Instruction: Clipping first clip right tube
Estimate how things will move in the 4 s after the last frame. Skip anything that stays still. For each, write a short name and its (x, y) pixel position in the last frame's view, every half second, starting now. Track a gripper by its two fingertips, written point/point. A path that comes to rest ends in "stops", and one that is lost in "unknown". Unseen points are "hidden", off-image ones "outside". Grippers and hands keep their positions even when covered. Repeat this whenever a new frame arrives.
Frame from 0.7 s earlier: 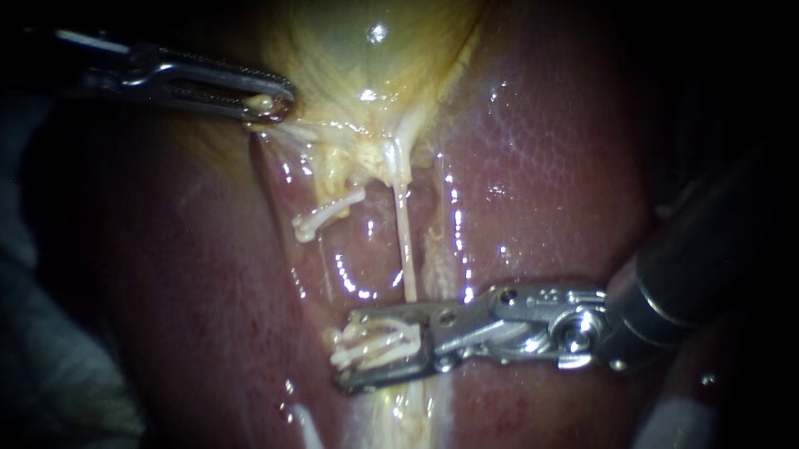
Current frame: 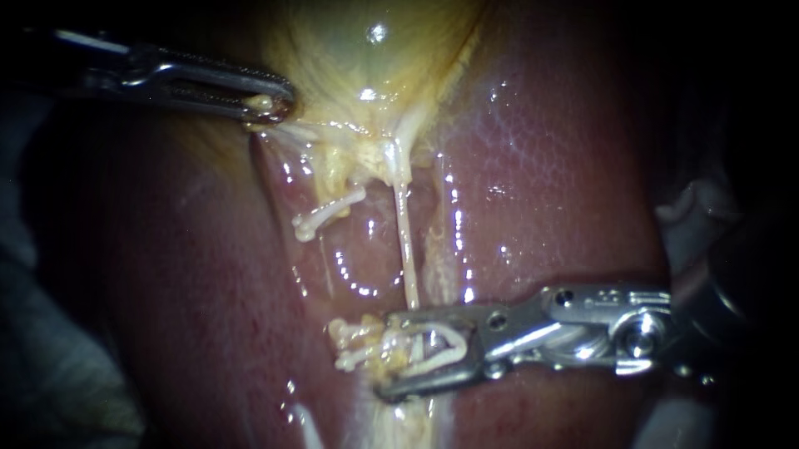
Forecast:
open white surgical clip: (429, 353) (444, 338) (459, 322) (460, 316) (440, 324) (424, 332) (416, 339) (411, 347) (402, 354)
right gripper: (390, 321)/(378, 392) (405, 308)/(397, 377) (421, 295)/(417, 362) (423, 290)/(420, 356) (403, 298)/(399, 363) (385, 305)/(382, 370) (375, 312)/(372, 379) (366, 322)/(367, 388) (353, 332)/(358, 394)

